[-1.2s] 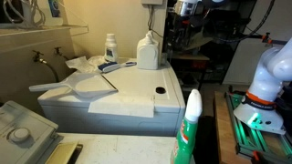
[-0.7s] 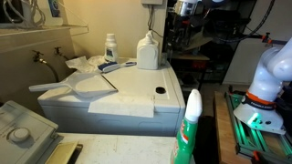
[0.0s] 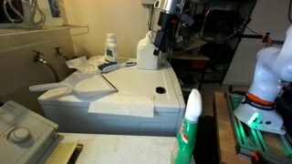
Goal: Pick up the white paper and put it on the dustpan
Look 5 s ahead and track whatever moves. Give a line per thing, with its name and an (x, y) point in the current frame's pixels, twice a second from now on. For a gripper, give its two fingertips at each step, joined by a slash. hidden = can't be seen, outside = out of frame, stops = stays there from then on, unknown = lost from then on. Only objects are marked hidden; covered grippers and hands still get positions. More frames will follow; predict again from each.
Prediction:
gripper: (161, 51)/(156, 55) (147, 58)/(146, 64) (150, 66)/(150, 73) (154, 77)/(156, 89) (150, 84)/(151, 98) (146, 92)/(148, 106) (144, 99)/(145, 108) (142, 103)/(142, 104) (142, 100)/(142, 101) (143, 93)/(143, 95) (146, 82)/(146, 91)

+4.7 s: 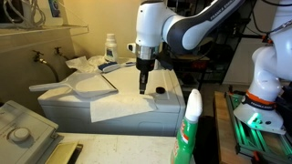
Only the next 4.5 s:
white paper towel: (121, 106) (121, 106) (121, 106) (119, 106) (115, 102) (111, 83) (107, 63) (100, 58) (96, 63) (93, 77)
gripper: (142, 89)/(142, 93) (147, 83)/(148, 93) (147, 91)/(147, 103) (145, 98)/(145, 104) (142, 97)/(143, 98) (134, 71)/(134, 71) (134, 54)/(133, 55) (122, 45)/(122, 45) (107, 60)/(107, 60) (107, 69)/(102, 72)

